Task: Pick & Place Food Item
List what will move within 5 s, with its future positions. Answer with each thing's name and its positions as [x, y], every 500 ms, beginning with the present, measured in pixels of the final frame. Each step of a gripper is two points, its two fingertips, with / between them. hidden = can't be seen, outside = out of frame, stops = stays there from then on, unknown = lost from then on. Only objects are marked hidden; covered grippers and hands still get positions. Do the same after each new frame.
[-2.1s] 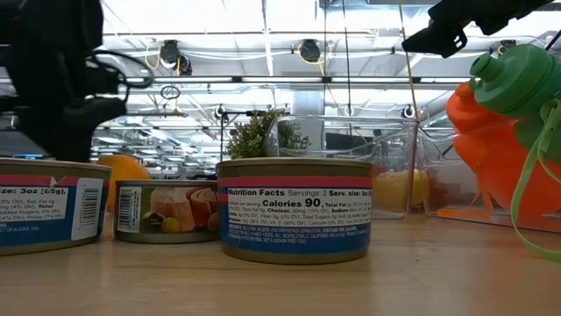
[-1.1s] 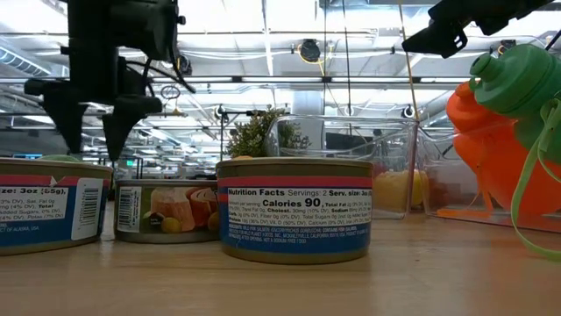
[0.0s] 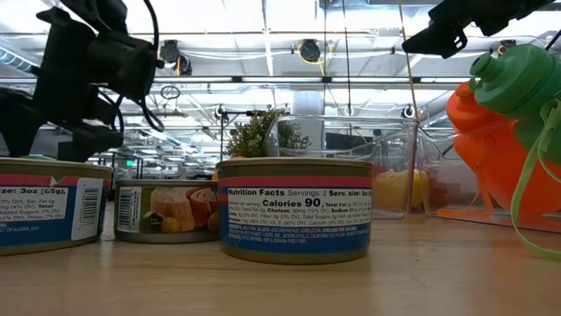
green apple: [38, 184] [58, 184] [135, 163] [216, 116] [277, 21] [296, 0] [296, 0] [297, 0] [305, 2] [339, 12] [372, 93]
robot's left gripper: [21, 169]/[64, 188] [59, 175]/[86, 186] [130, 163]/[154, 165] [206, 115]/[225, 105] outside outside outside outside outside [290, 5]/outside [290, 25]/outside
robot's right gripper: [429, 18]/[406, 45] [429, 17]/[406, 45] [429, 17]/[406, 45] [429, 17]/[406, 45] [409, 13]/[390, 42] outside/[342, 8] outside/[337, 12] [342, 1]/[340, 5] [345, 0]/[345, 1] [368, 6]/[368, 6] [392, 75]/[392, 75]

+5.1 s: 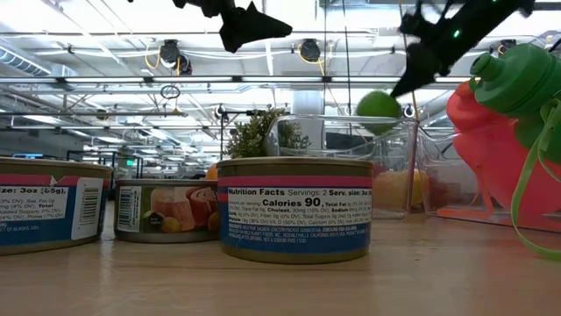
green apple: [379, 112] [383, 134] [387, 156] [392, 178] stops
robot's left gripper: [290, 26]/outside [290, 27]/outside [290, 27]/outside [290, 27]/outside [290, 27]/outside [254, 71]/[258, 19] outside outside outside [98, 138]/[132, 129] [121, 140]/[103, 140]
robot's right gripper: [395, 90]/[395, 90] [402, 141]/[402, 141] [406, 151]/[407, 151] [395, 150]/[399, 147] [387, 93]/[391, 102] [400, 35]/[393, 48] [406, 33]/[396, 47] stops

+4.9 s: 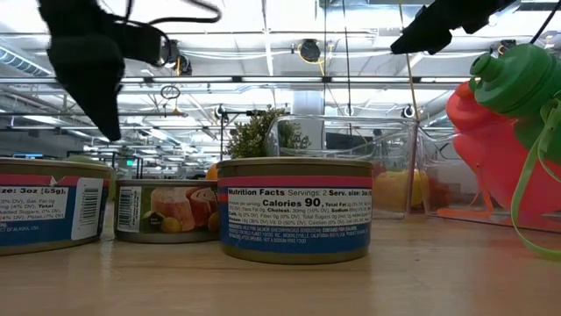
yellow-green pear: [85, 183] [85, 183] [85, 183] [109, 183] [143, 182] [181, 129] [246, 58] [286, 63] [292, 71] [294, 70] [296, 65]
robot's left gripper: [118, 139]/[117, 143] [96, 144]/[40, 149] [106, 173]/[47, 183] [128, 180]/[86, 196] [149, 181]/[145, 190] [177, 128]/[188, 127] [240, 57]/[255, 51] [280, 61]/[296, 57] [279, 61]/[295, 59] [280, 61]/[296, 57] [285, 58]/[301, 51]
robot's right gripper: [407, 35]/[396, 48] [407, 35]/[396, 48] [407, 36]/[396, 49] [407, 36]/[396, 49] [407, 35]/[396, 49] [398, 27]/[388, 42] [373, 21]/[366, 32] [345, 29]/[342, 36] [345, 45]/[344, 47] stops

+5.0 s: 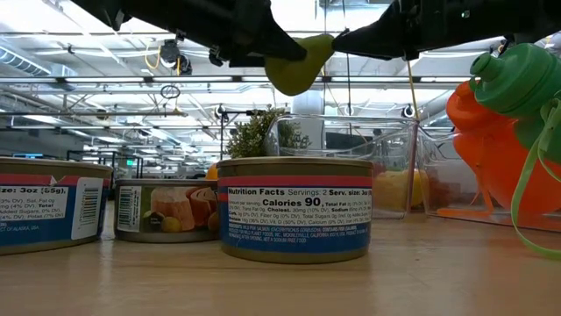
yellow-green pear: [296, 65] [294, 68] [291, 70] [290, 69] [289, 72] [289, 72] [295, 75] [327, 75] [389, 87] [444, 141] [440, 171]
robot's left gripper: [285, 58]/[301, 51] [284, 59]/[300, 53] [277, 63]/[294, 59] [277, 62]/[295, 57] [277, 64]/[294, 59] [277, 65]/[294, 60] [277, 66]/[296, 61] [259, 15]/outside [251, 38]/[267, 29] [258, 49]/[270, 36] [258, 49]/[271, 35]
robot's right gripper: [344, 46]/[344, 47] [344, 42]/[344, 43] [344, 44]/[344, 47] [343, 41]/[343, 44] [335, 49]/[336, 50] [335, 47]/[336, 48] [337, 54]/[337, 54] [363, 26]/[363, 26] [409, 52]/[409, 52] [446, 100]/[446, 100] [456, 124]/[456, 124]

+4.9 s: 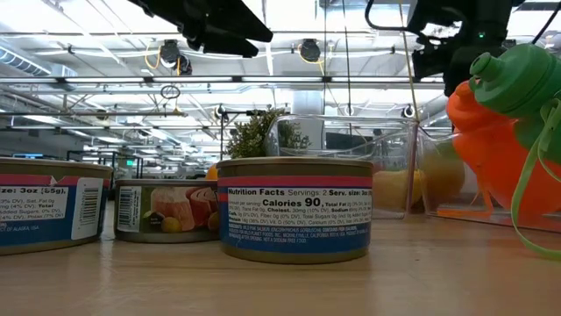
green apple: [392, 178] [392, 178] [394, 179] [405, 180] [416, 182] stops
yellow-green pear: [440, 172] [442, 168] [451, 162] [446, 179] [443, 178] [450, 176] [438, 173] [433, 171] [438, 176] [440, 179] [442, 179]
empty clear plastic bin: [342, 167] [342, 167] [341, 167] [336, 167] [330, 166] stops
robot's right gripper: [455, 124]/[455, 124] [445, 114]/[445, 114] [462, 116]/[462, 116] [441, 134]/[441, 134] [446, 128]/[446, 128] [469, 120]/[469, 120] [421, 124]/[420, 124] [426, 121]/[426, 121] [424, 125]/[424, 125] [436, 139]/[436, 139] [433, 121]/[433, 124]

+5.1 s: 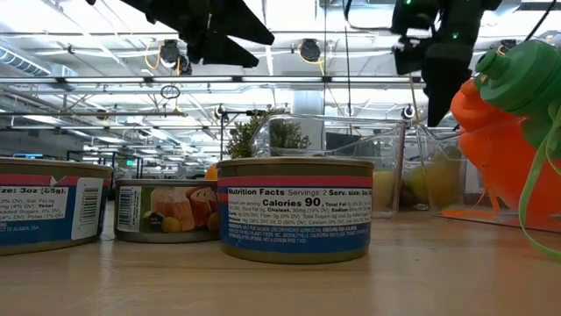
orange fruit: [231, 183] [231, 183] [228, 183] [235, 183] [241, 166] [227, 97] hidden hidden hidden hidden hidden
robot's left gripper: [259, 60]/[272, 39] [225, 109]/[236, 103] [224, 158]/[232, 166] [234, 183]/[244, 190] [220, 184]/[226, 189] [226, 68]/[226, 54] outside outside outside outside outside
robot's right gripper: [431, 114]/[432, 118] [393, 42]/[389, 56] [388, 31]/[380, 47] [381, 48]/[374, 61] [378, 32]/[368, 46] [395, 9]/[379, 28] outside outside outside outside outside

